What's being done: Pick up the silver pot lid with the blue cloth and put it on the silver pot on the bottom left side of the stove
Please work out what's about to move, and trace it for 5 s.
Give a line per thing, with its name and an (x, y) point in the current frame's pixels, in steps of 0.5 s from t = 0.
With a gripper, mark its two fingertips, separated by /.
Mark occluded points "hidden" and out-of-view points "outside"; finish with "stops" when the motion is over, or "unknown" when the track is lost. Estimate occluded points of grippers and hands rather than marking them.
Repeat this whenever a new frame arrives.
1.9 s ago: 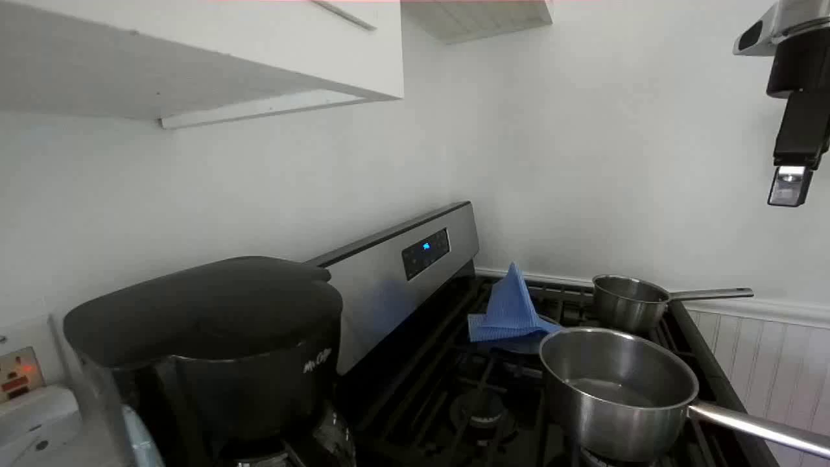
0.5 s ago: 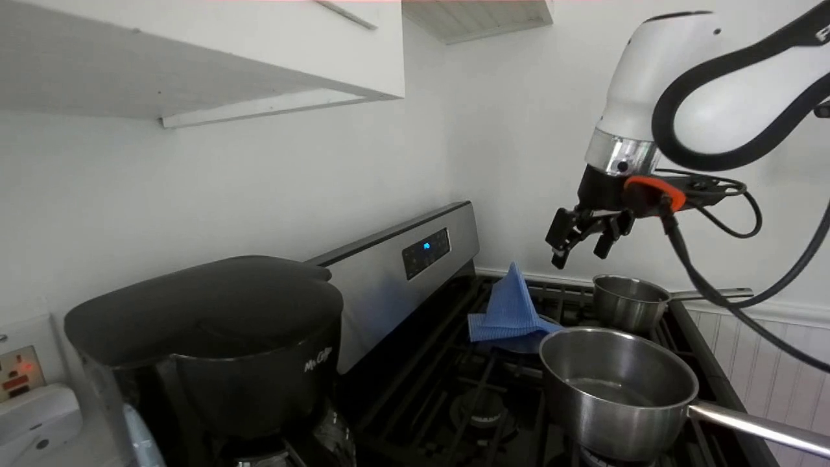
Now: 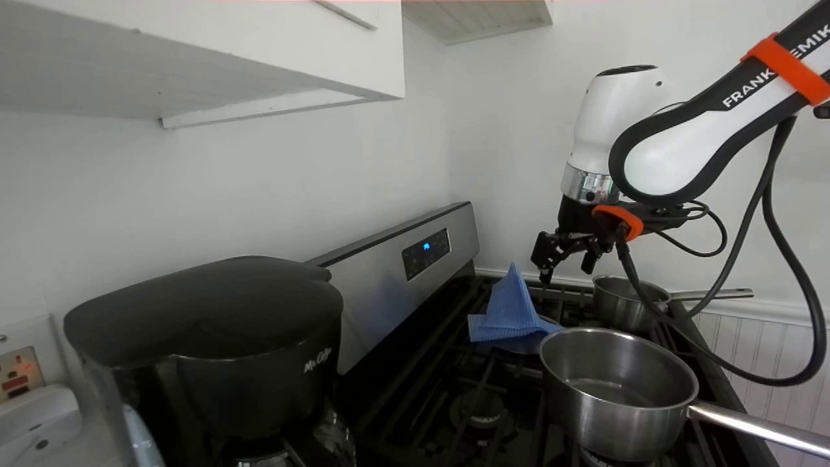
blue striped cloth: (511, 313) (511, 313) (511, 315) (511, 318) (510, 317) (511, 315) (517, 298) (527, 275) (541, 261) (555, 265) (566, 278)
silver pot lid: (521, 333) (521, 333) (521, 333) (521, 333) (521, 333) (520, 333) (525, 319) (534, 298) (550, 288) (567, 295) (581, 311)
gripper: (584, 272)/(545, 282) (575, 282)/(537, 293) (545, 297)/(509, 309) (536, 304)/(503, 317) (524, 319)/(508, 324) (521, 321)/(517, 322) (521, 309)/(517, 310) (526, 282)/(522, 283) (551, 275)/(546, 276) (566, 277)/(561, 278) (578, 294)/(574, 296)

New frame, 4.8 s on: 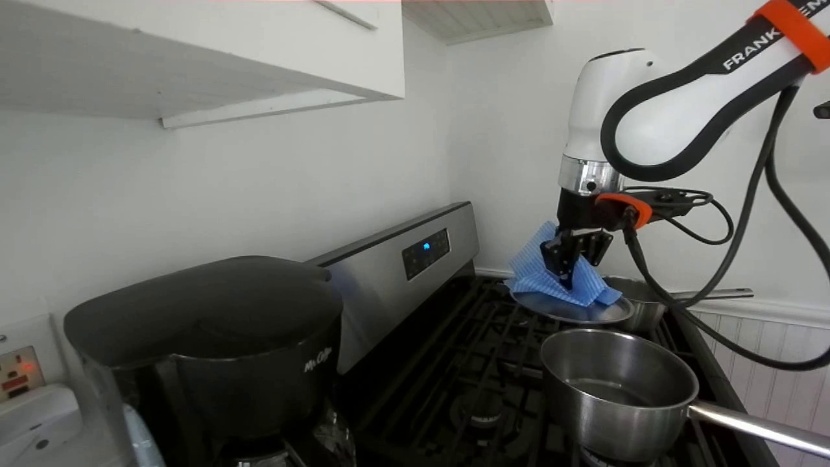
blue striped cloth: (559, 270) (578, 289) (597, 309) (597, 313) (597, 319) (597, 325) (597, 328) (597, 329) stops
silver pot lid: (572, 301) (596, 327) (619, 353) (620, 359) (621, 365) stops
gripper: (569, 286)/(565, 287) (596, 300)/(591, 302) (616, 327)/(611, 329) (611, 333)/(606, 335) (613, 335)/(608, 337) (614, 345)/(609, 347) (609, 344)/(604, 346) (612, 345)/(607, 348) (623, 338)/(597, 351) (627, 320)/(585, 339) (627, 290)/(586, 307)

